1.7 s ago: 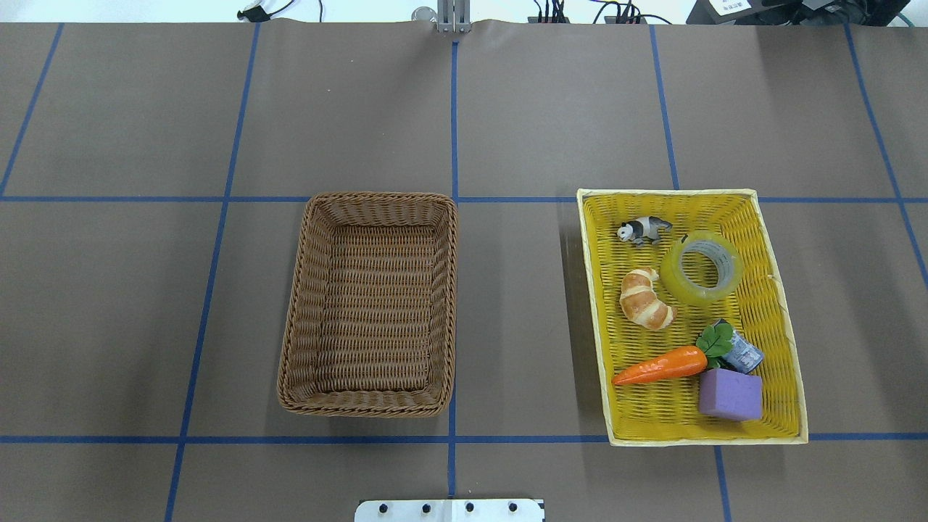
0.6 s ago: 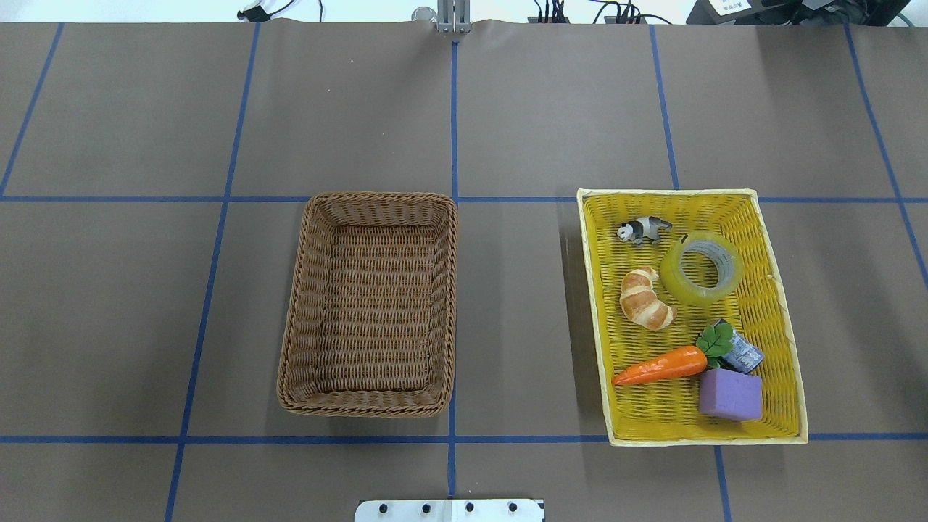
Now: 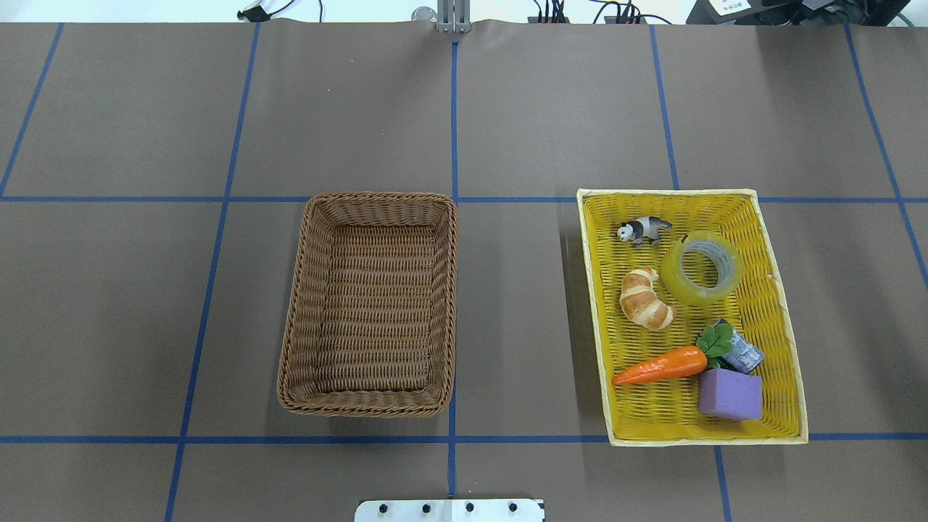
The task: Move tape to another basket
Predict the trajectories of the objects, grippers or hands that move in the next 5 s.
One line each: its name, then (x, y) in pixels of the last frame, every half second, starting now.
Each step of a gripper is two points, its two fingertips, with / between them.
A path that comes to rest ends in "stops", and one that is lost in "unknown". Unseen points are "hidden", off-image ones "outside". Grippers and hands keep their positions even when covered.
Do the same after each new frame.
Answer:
yellow tape roll: (702, 268) (702, 268) (702, 268) (702, 268) (702, 268) (703, 265) (714, 231) (691, 157) (610, 124) (502, 145) (418, 168)
robot's left gripper: outside outside outside outside outside outside outside outside outside/(26, 82) (157, 81)/(186, 96) (237, 108)/(260, 114)
robot's right gripper: outside (886, 149)/(927, 123) (764, 191)/(802, 159) (717, 249)/(748, 216) (704, 274)/(734, 241) (706, 269)/(719, 253) (724, 223)/(731, 215) (715, 137)/(724, 129) (625, 108)/(636, 102) (519, 136)/(531, 132) (430, 161)/(443, 157)

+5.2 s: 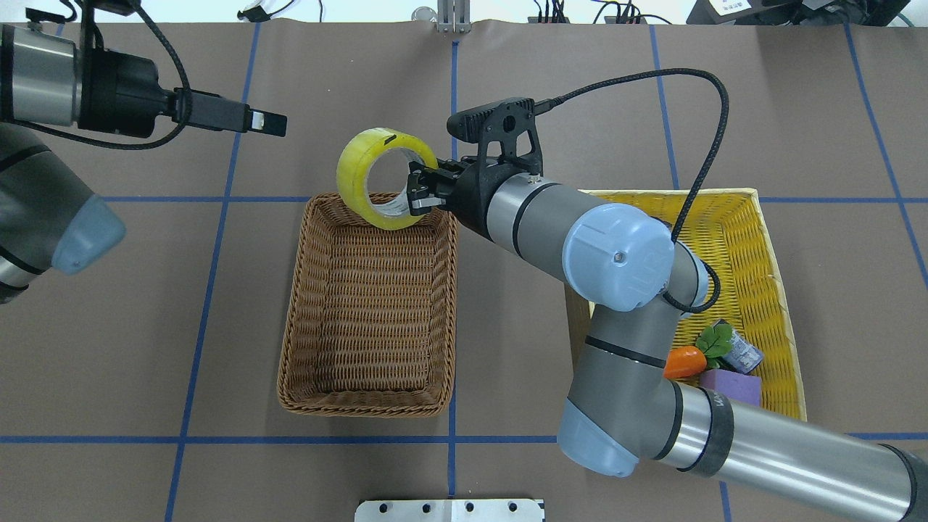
yellow tape roll: (387, 178) (381, 185) (362, 184) (355, 188) (351, 194) (348, 196) (345, 199) (339, 199) (367, 229) (386, 261) (393, 286)
robot's left gripper: (258, 118)/(283, 125) (275, 129)/(300, 136) (280, 136)/(306, 144) (290, 148)/(316, 157) (305, 162)/(330, 173) (321, 174)/(338, 180) (320, 178)/(335, 182) (315, 185)/(332, 183) (338, 211)/(355, 201) (362, 257)/(380, 249) (370, 281)/(389, 274)
robot's right gripper: (413, 168)/(426, 164) (407, 176)/(421, 171) (387, 173)/(402, 168) (379, 178)/(394, 172) (376, 182)/(390, 176) (373, 182)/(388, 176) (385, 203)/(442, 177) (469, 157)/(529, 136) (636, 108)/(692, 99) (824, 102)/(876, 89) outside

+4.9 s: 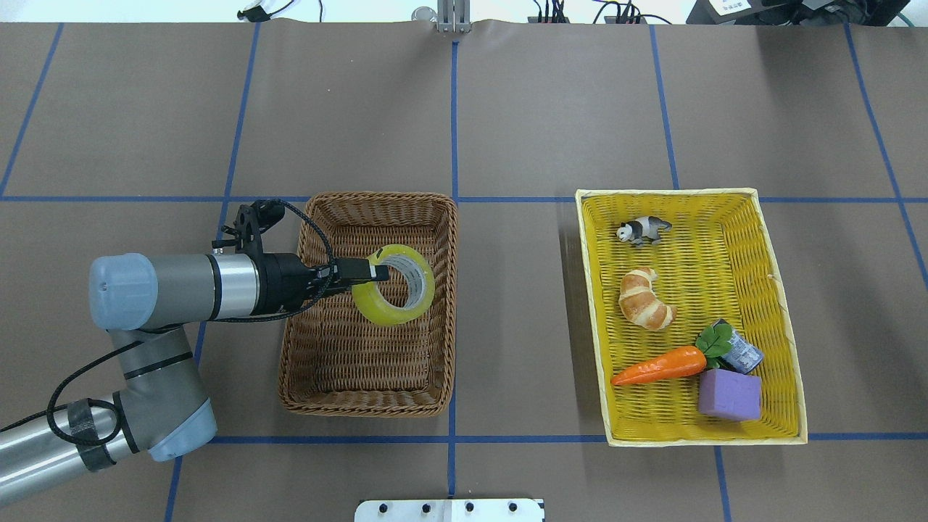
yellow tape roll: (393, 284) (394, 295) (383, 290) (377, 292) stops
robot's left gripper: (370, 279)/(388, 272) (375, 288)/(393, 285) (342, 265)/(373, 261) (268, 187)/(297, 179) (97, 95)/(134, 97) outside outside outside outside outside outside

